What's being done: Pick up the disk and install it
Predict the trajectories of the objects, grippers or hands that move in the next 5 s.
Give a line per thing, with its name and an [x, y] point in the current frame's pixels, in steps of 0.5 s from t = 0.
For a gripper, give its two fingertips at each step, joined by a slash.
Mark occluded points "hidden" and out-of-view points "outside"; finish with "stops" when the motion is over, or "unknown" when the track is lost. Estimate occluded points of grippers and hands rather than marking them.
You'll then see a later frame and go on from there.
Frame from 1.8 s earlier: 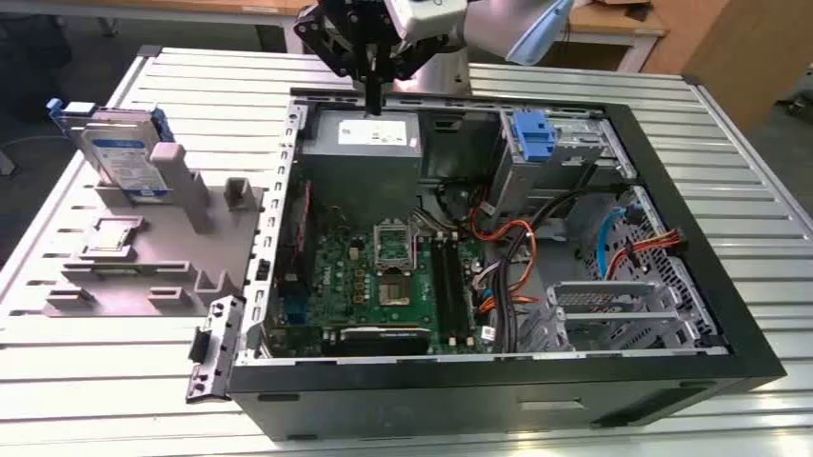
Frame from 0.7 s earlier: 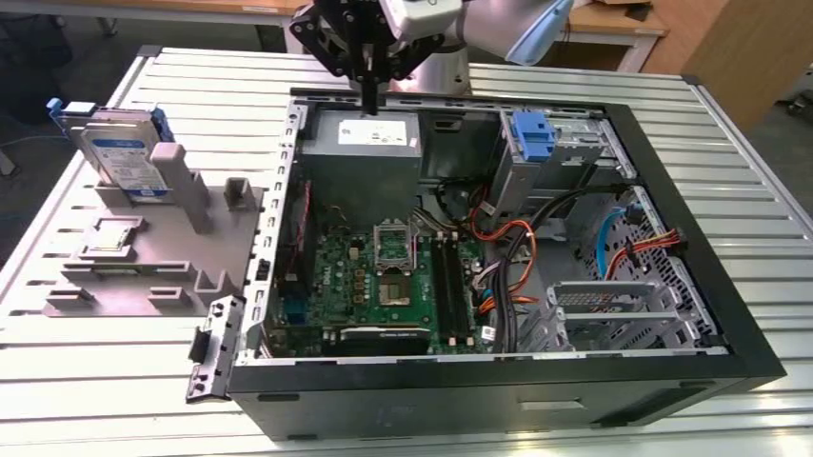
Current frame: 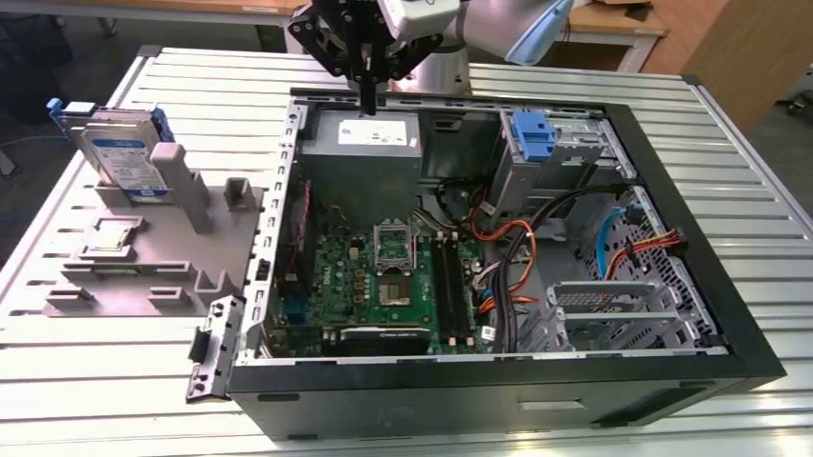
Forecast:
gripper: [371, 112]/[371, 112] [370, 112]/[370, 112] [368, 112]/[368, 112] [367, 112]/[367, 112] [365, 112]/[365, 112] [362, 112]/[362, 112] [360, 112]/[359, 112] stops

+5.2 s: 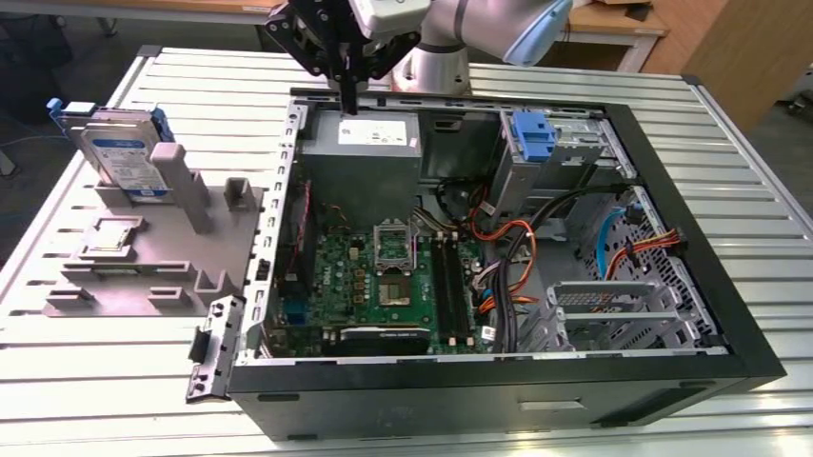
gripper: [353, 112]/[353, 112] [349, 112]/[348, 112] [347, 112]/[347, 112] [344, 112]/[343, 112] [339, 112]/[339, 112] [335, 112]/[335, 112] [331, 112]/[331, 112] [328, 112]/[327, 112] [324, 112]/[324, 112] stops

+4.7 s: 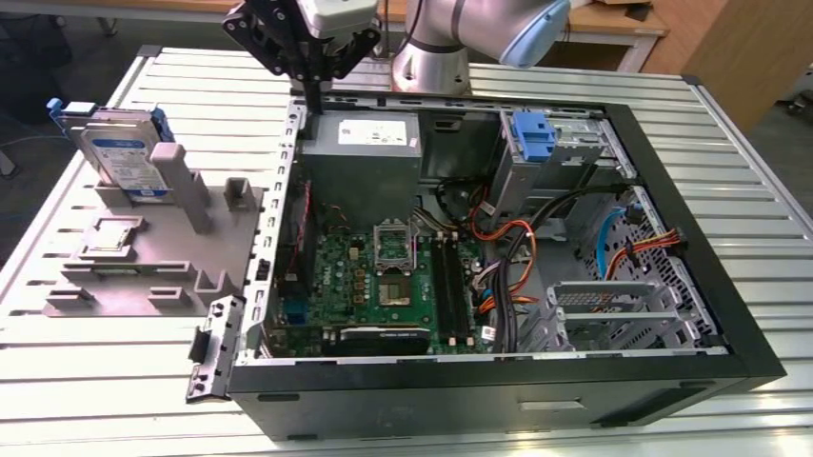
gripper: [320, 112]/[319, 112] [317, 112]/[317, 112] [314, 112]/[314, 112] [311, 112]/[311, 112] [309, 112]/[308, 112] [306, 112]/[306, 112] [304, 112]/[303, 112] [301, 112]/[301, 112] [299, 112]/[299, 112] stops

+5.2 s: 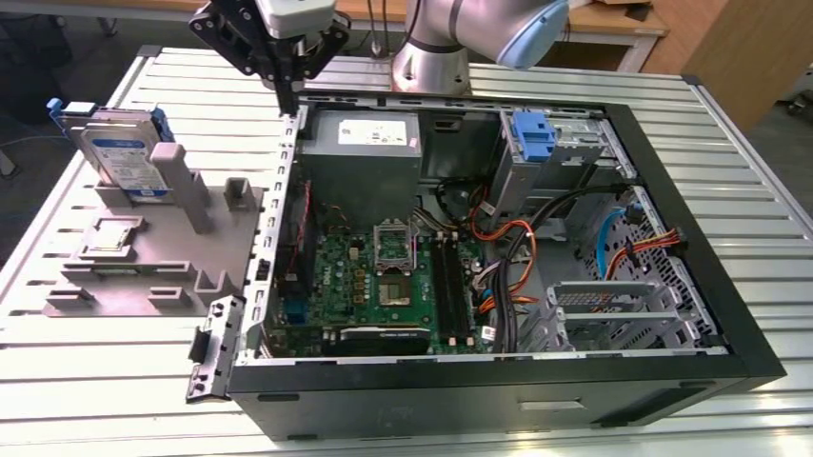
gripper: [293, 112]/[293, 112] [291, 112]/[291, 112] [289, 112]/[289, 112] [286, 113]/[286, 113] [284, 113]/[284, 113] [281, 113]/[280, 113] [277, 113]/[277, 113] [273, 113]/[273, 113] [268, 114]/[268, 114] [263, 114]/[263, 114] [257, 114]/[257, 114]

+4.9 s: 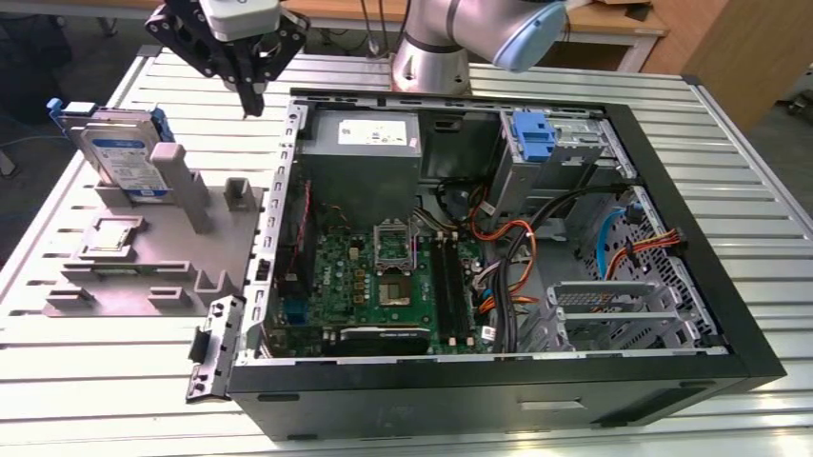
gripper: [258, 114]/[258, 114] [251, 114]/[251, 114] [241, 114]/[240, 114] [226, 113]/[226, 113] [206, 110]/[206, 110] [202, 102]/[202, 102] [202, 95]/[202, 95] stops

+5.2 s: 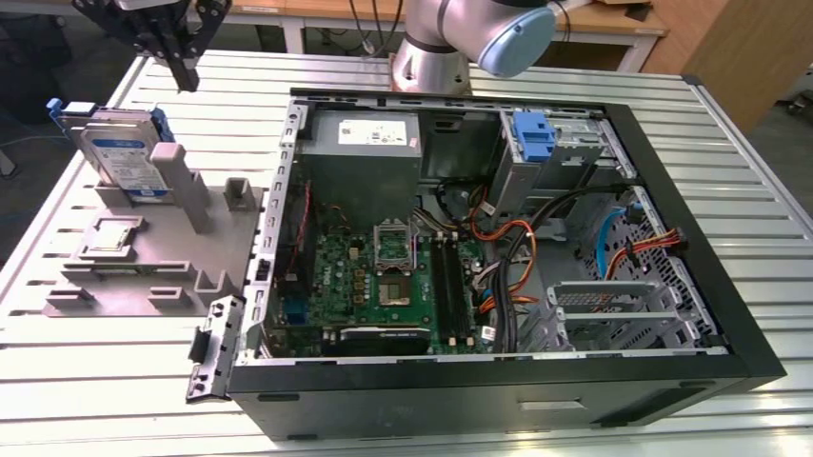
gripper: [193, 91]/[193, 91] [188, 88]/[188, 88] [187, 84]/[186, 84] [181, 81]/[181, 81] [175, 78]/[175, 78] [171, 76]/[170, 76] [167, 74]/[167, 74] [163, 72]/[163, 72] stops

